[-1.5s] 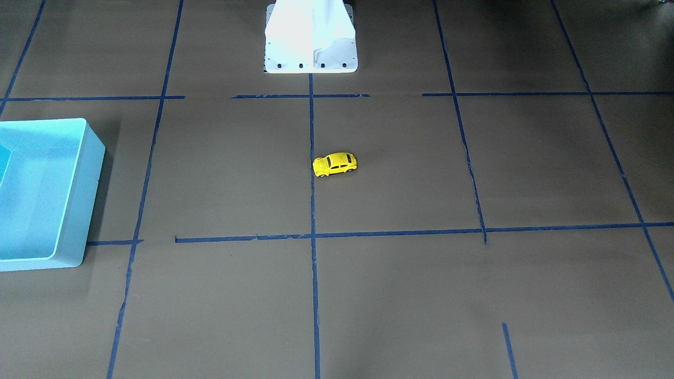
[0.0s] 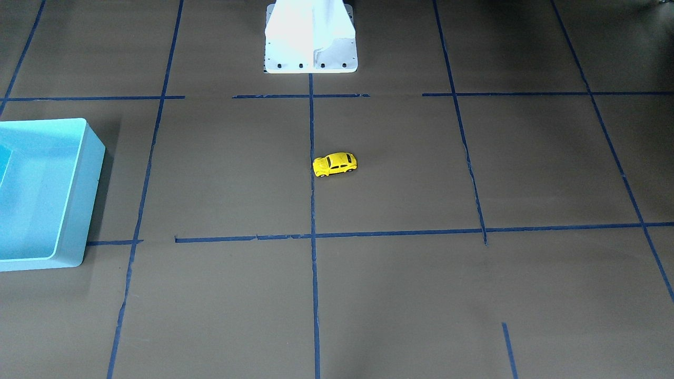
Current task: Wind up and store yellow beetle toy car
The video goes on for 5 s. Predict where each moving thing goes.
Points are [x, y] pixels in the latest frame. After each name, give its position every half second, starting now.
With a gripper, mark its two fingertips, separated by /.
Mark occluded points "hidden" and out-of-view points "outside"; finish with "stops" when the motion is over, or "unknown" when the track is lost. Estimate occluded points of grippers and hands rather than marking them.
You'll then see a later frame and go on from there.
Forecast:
robot's left gripper: outside outside [574, 174]/[536, 151] [478, 181]/[446, 148] [394, 168]/[371, 131] [341, 162]/[324, 127] [330, 159]/[314, 128] [333, 169]/[321, 138] [334, 182]/[323, 151] [323, 178]/[314, 148] [323, 178]/[315, 148]

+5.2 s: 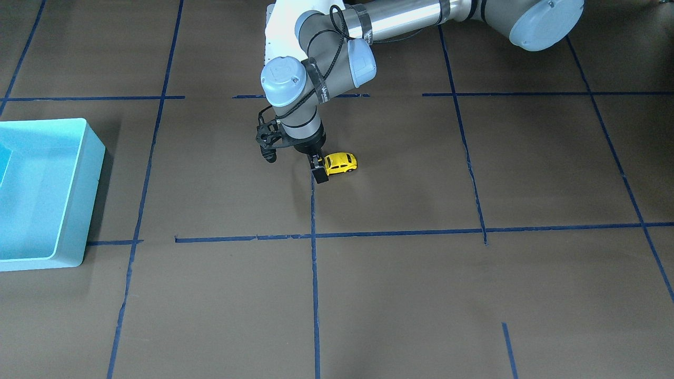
yellow beetle toy car: [335, 164] [335, 164] [335, 164] [327, 162] [315, 159] [303, 156] [300, 156] [302, 158] [306, 160] [312, 161] [326, 159]
robot's left gripper: [324, 179]/[316, 150] [325, 182]/[318, 154] [324, 181]/[317, 157] [321, 176]/[316, 161] [305, 174]/[301, 158] [284, 165]/[282, 148] [280, 165]/[281, 148] [284, 167]/[284, 151] [288, 168]/[287, 152] [295, 170]/[295, 154] [311, 167]/[310, 151]

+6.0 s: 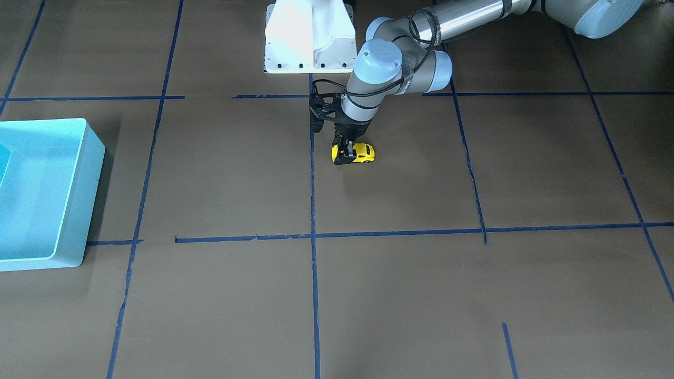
yellow beetle toy car: [354, 154] [290, 156] [226, 159] [173, 162] [142, 163] [121, 164] stops
robot's left gripper: [337, 163]/[336, 147] [352, 167]/[349, 149] [376, 173]/[371, 143] [402, 178]/[393, 148] [440, 183]/[427, 152] [556, 177]/[527, 149] outside/[647, 141] outside outside stops
robot's right gripper: outside outside outside outside outside outside outside [12, 100]/outside [63, 96]/[23, 131] [94, 100]/[71, 137] [112, 114]/[101, 149]

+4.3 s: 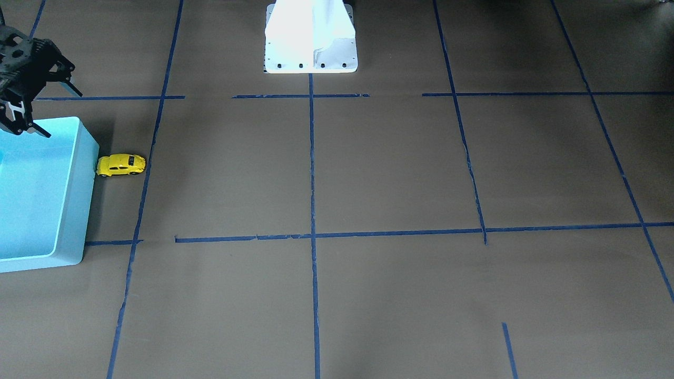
yellow beetle toy car: [121, 164] [121, 164] [121, 164] [121, 164] [121, 164] [121, 164] [121, 164] [121, 164] [118, 161] [108, 153] [97, 144]
robot's right gripper: [81, 99]/[53, 135] [112, 108]/[97, 143] [112, 130]/[104, 164] [112, 142]/[106, 174] [116, 143]/[112, 175] [124, 142]/[122, 174] [127, 142]/[126, 173] [127, 142]/[126, 174] [128, 149]/[127, 171] [125, 153]/[124, 168] [113, 141]/[110, 157]

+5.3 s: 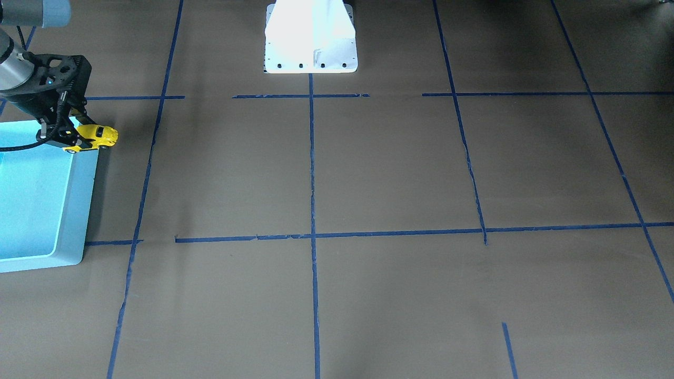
yellow beetle toy car: [91, 138] [38, 144] [21, 160] [26, 177] [42, 188] [47, 192] stops
robot's right gripper: [97, 131]/[93, 148] [41, 135]/[36, 152] [18, 156]/[13, 173] [39, 173]/[34, 189] [51, 183]/[46, 200] [50, 173]/[41, 205] [8, 159]/outside outside outside outside outside

